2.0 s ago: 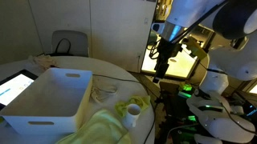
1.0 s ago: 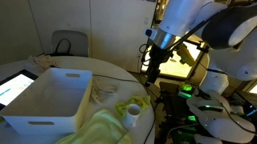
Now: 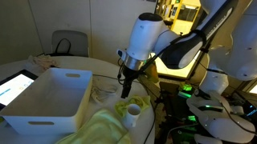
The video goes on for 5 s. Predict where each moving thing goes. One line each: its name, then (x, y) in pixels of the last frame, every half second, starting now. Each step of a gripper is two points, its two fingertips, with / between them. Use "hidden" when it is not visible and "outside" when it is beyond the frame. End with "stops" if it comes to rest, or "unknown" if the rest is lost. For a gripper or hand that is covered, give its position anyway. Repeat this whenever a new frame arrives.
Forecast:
gripper: (125, 84)/(123, 97) (114, 90)/(110, 103) (108, 94)/(103, 107) (106, 98)/(101, 110) (105, 103)/(101, 116) (105, 105)/(100, 118) (104, 107)/(100, 118) (102, 108)/(100, 114) (102, 111)/(102, 112) (105, 115)/(105, 116) (107, 117)/(107, 118)

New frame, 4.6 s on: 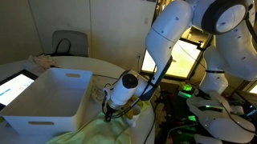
light green cloth: (98, 134) (97, 137) (96, 140) (82, 142) (73, 142) hidden hidden hidden (36, 139) (49, 117) (50, 97)
gripper: (106, 115)/(106, 117) (107, 116)/(106, 118) (108, 128)/(108, 130) outside outside outside outside outside (19, 105)/(14, 107) (28, 65)/(23, 65) (32, 36)/(27, 36)

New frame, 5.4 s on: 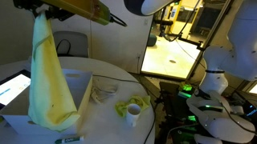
light green cloth: (50, 83) (60, 65) (67, 58) (63, 92) (61, 105) stops
gripper: (39, 19)/(34, 18) (55, 4)/(52, 3) (56, 17)/(53, 15) (52, 45)/(47, 44) (69, 50)/(51, 48) (94, 54)/(76, 57) (118, 68)/(106, 76) (127, 82)/(118, 94) (129, 107)/(124, 124) (129, 131)/outside outside

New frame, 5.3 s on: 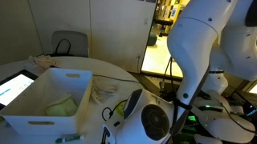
gripper: outside (99, 140)/outside (92, 140)/outside (87, 139)/outside (86, 131)/outside (85, 128)/outside (83, 130)/outside (80, 132)/outside (79, 133)/outside (77, 137)/(75, 140) (77, 139)/(76, 141)

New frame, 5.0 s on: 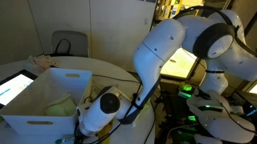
green marker: (69, 140) hidden (96, 128) (105, 116) (113, 101) (120, 95) (129, 93) hidden hidden hidden hidden
gripper: (77, 139)/(76, 141) outside (100, 131)/(100, 134) (112, 113)/(111, 115) (120, 98)/(120, 99) (126, 90)/(127, 91) (135, 87)/(135, 88) (141, 85)/(141, 87) (141, 89)/(142, 90) (142, 92)/(142, 93) (140, 94)/(141, 95)

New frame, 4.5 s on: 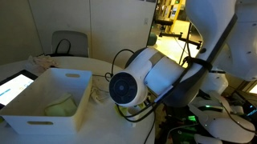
gripper: (142, 92)/(142, 93) (140, 94)/(141, 95) (140, 95)/(141, 97) (138, 94)/(141, 98) (134, 90)/(142, 100) (132, 78)/(139, 92) (134, 74)/(137, 86) (134, 78)/(132, 89) (129, 79)/(123, 86) (123, 77)/(114, 83) (123, 84)/(113, 87)

